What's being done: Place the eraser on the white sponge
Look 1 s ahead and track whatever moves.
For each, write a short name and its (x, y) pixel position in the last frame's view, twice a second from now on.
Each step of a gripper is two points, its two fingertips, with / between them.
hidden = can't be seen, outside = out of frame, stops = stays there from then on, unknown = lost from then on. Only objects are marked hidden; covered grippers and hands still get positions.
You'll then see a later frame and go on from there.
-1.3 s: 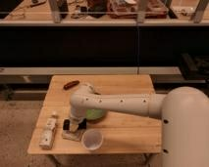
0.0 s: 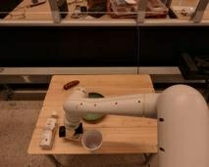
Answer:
robot's right gripper: (69, 127)/(69, 138) (69, 121)/(69, 143) (70, 121)/(70, 143)

